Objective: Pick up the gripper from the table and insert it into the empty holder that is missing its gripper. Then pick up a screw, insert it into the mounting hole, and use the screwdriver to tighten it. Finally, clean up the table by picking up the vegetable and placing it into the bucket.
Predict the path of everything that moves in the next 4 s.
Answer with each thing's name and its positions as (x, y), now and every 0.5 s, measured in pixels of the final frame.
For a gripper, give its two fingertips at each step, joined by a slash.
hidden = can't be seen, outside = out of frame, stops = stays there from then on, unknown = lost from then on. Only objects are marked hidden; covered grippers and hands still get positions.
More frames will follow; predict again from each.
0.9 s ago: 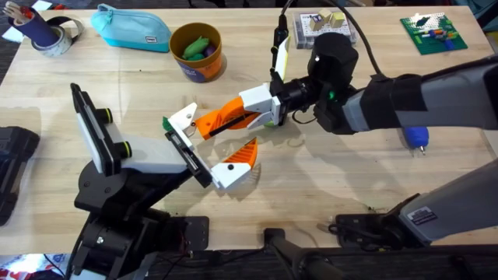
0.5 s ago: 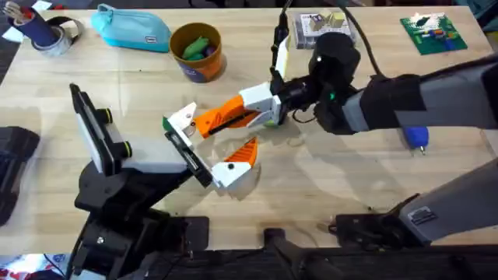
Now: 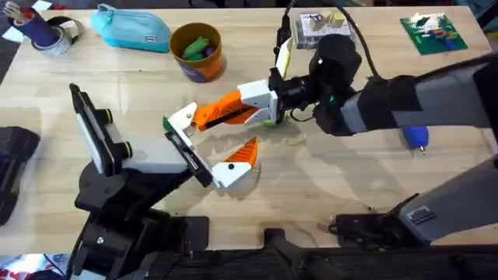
detached orange gripper finger: (212, 114) (207, 110) (205, 113) (204, 115) (202, 114) (198, 113) (197, 113) stops
left gripper: (195, 103)/(257, 137) (189, 102)/(252, 131) (192, 103)/(254, 133) (193, 103)/(254, 134) (192, 103)/(254, 132) (188, 102)/(251, 129) (186, 101)/(250, 127) stops
right gripper: (204, 124)/(207, 128) (195, 121)/(198, 126) (193, 124)/(196, 128) (192, 125)/(195, 130) (190, 125)/(193, 129) (186, 125)/(189, 130) stops

